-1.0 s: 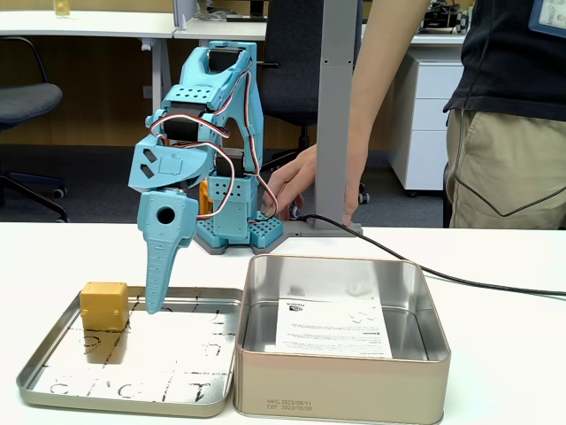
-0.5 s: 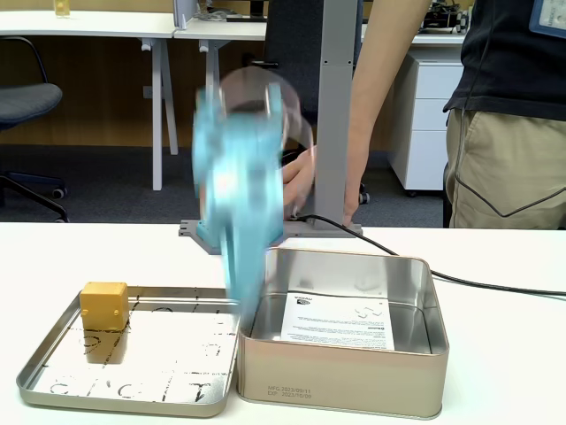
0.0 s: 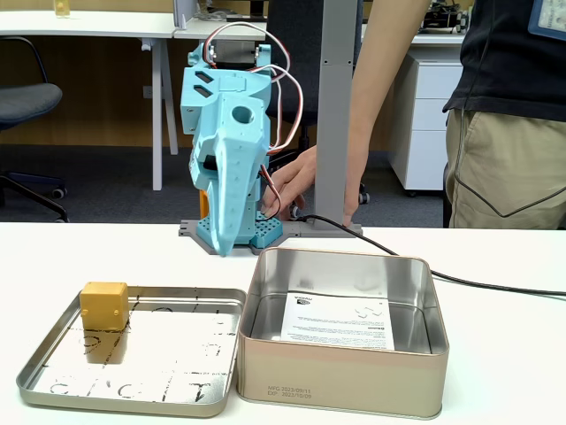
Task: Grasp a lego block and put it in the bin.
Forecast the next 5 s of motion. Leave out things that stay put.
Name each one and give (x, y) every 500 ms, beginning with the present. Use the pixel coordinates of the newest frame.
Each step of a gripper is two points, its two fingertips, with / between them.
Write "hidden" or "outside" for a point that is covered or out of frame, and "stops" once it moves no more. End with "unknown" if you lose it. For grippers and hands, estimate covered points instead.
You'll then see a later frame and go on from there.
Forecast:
yellow lego block: (104, 306) (104, 306) (104, 306) (104, 306) (104, 306) (104, 306) (104, 306) (105, 306) (105, 304) (100, 290) (189, 247)
gripper: (225, 230)/(225, 232) (70, 205)/(72, 207) (185, 176)/(186, 177) (164, 242)/(165, 242) (117, 278)/(139, 281) (91, 307)/(122, 309) (84, 317)/(118, 319) (64, 342)/(103, 341) (63, 352)/(97, 350) (68, 338)/(78, 337) (120, 229)/(127, 235)

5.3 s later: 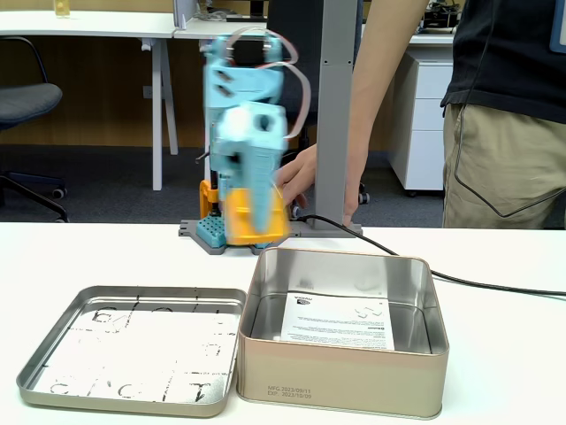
yellow lego block: (256, 216) (319, 275) (322, 304) (322, 315) stops
gripper: (268, 226)/(269, 232) (354, 302)/(349, 302) (360, 342)/(353, 341) (356, 337)/(349, 335) (382, 282)/(358, 294) (256, 286)/(256, 288) (264, 394)/(264, 394) (237, 351)/(237, 350) (237, 332)/(237, 332) (214, 294)/(215, 295) (185, 267)/(186, 268)

